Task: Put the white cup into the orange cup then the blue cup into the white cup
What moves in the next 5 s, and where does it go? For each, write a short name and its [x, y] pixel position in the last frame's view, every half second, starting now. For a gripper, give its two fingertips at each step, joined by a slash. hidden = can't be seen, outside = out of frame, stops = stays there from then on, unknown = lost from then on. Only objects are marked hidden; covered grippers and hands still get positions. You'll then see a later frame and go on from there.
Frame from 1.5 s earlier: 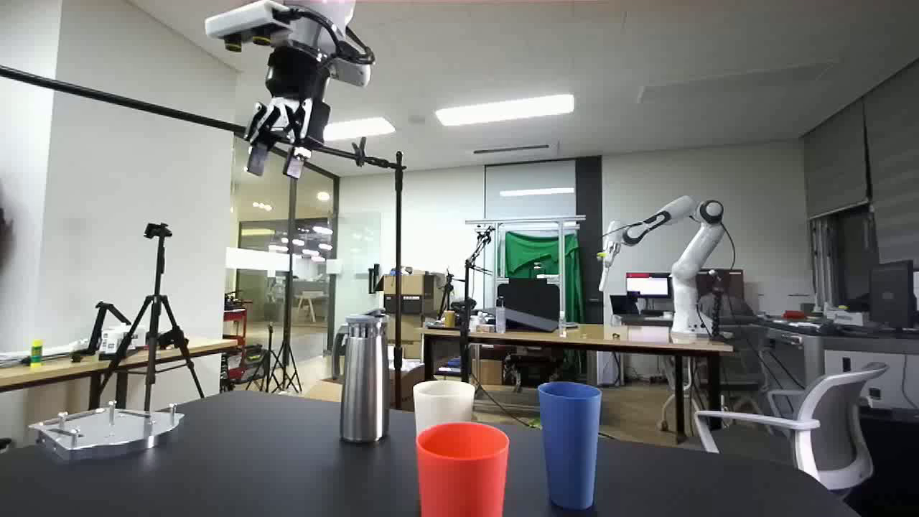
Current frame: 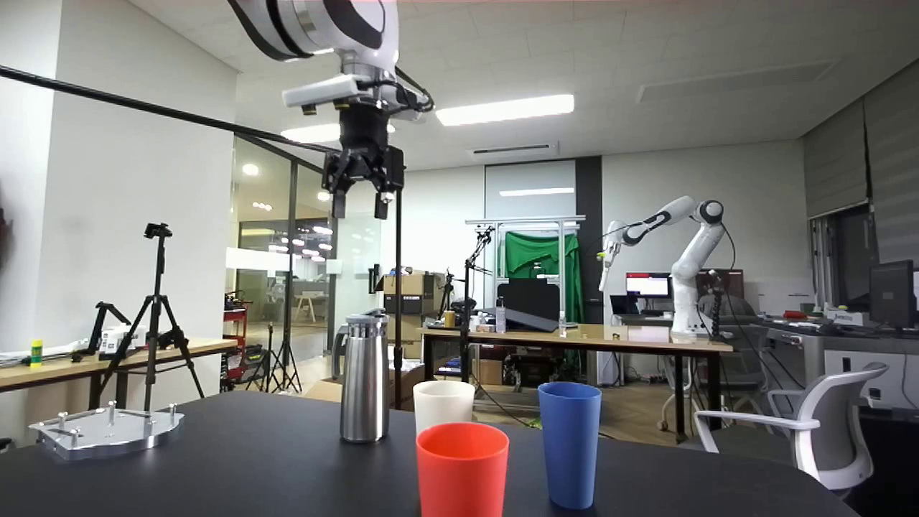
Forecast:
white cup: [445, 441] [445, 441] [445, 441] [445, 441] [445, 441] [445, 434] [446, 397] [446, 361] [450, 328] [460, 302] [470, 276]
gripper: [380, 219]/[340, 218] [420, 265]/[381, 262] [419, 267]/[381, 264] [432, 328]/[394, 323] [442, 389]/[403, 381] [430, 409]/[408, 404] [427, 405]/[425, 405] [425, 356]/[424, 355] [427, 282]/[426, 282] [442, 258]/[440, 258] [445, 251]/[444, 252]

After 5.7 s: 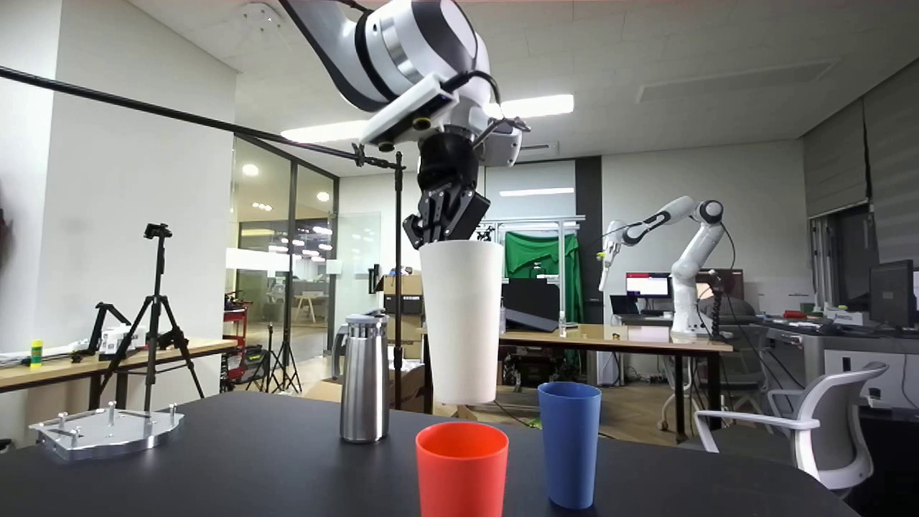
white cup: [462, 320] [460, 351] [466, 371] [467, 400] [465, 431] [464, 462] [466, 479] [472, 495] stops
gripper: [437, 284]/[435, 284] [435, 311]/[433, 311] [438, 321]/[437, 321] [439, 347]/[437, 347] [435, 385]/[433, 385] [436, 413]/[435, 413] [437, 427]/[432, 426] [447, 377]/[413, 376] [503, 340]/[450, 342] [549, 367]/[498, 363] [576, 369]/[529, 363]

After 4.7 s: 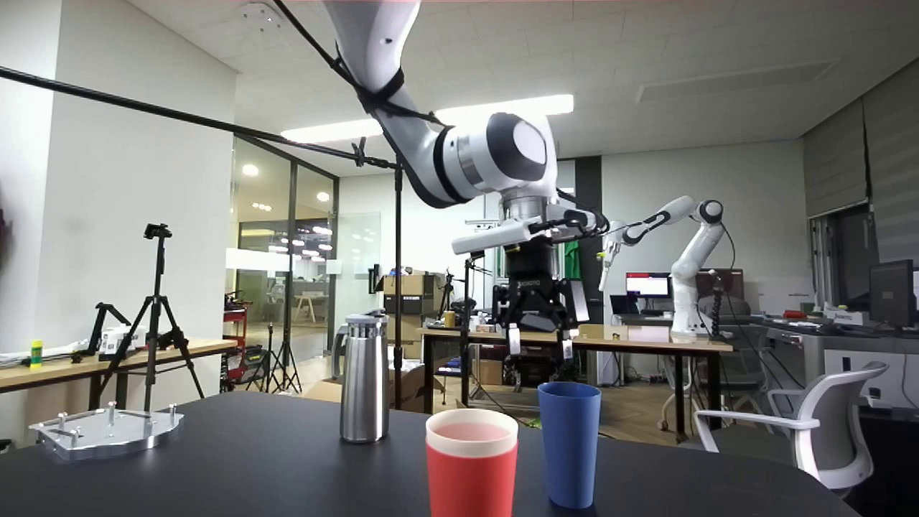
blue cup: [570, 444] [570, 444] [570, 444] [568, 440] [533, 387] [500, 311] [481, 267] [474, 278] [470, 307] [469, 337] [473, 358]
gripper: [564, 361]/[515, 356] [585, 386]/[539, 378] [582, 421]/[548, 412] [552, 409]/[542, 407] [515, 355]/[514, 355] [480, 284]/[479, 284] [458, 241]/[457, 242] [451, 238]/[449, 239] [448, 274]/[446, 274] [444, 299]/[442, 299] [449, 311]/[448, 311]

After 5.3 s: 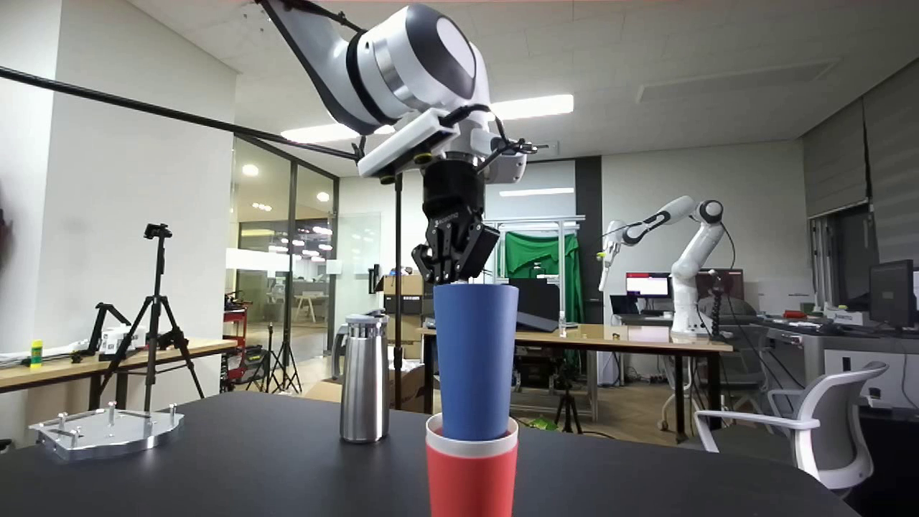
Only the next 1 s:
blue cup: [475, 369] [474, 407] [474, 445]
gripper: [452, 320]/[450, 320] [449, 353]/[448, 353] [447, 388]/[446, 388]

